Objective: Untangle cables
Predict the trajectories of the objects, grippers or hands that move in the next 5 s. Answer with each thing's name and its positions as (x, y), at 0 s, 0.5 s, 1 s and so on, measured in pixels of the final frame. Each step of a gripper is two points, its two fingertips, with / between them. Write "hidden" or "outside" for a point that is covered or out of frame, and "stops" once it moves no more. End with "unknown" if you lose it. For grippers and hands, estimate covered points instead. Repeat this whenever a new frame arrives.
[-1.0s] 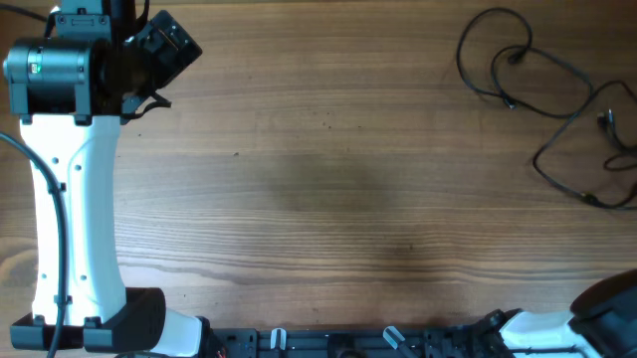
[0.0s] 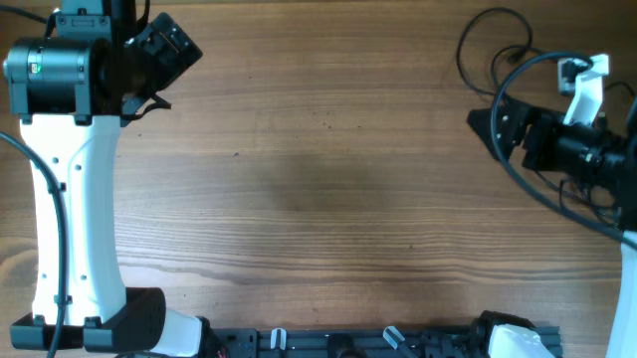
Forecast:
robot's left gripper: (137, 93)/(185, 50) (137, 93)/(185, 50) (138, 93)/(185, 50) (138, 93)/(186, 50) (138, 93)/(186, 50) (128, 98)/(177, 55) (131, 96)/(200, 92) (171, 171)/(227, 176) (184, 189)/(236, 193) stops
robot's right gripper: (469, 117)/(510, 124) (450, 109)/(502, 104) (455, 173)/(514, 157) (444, 184)/(496, 177) stops

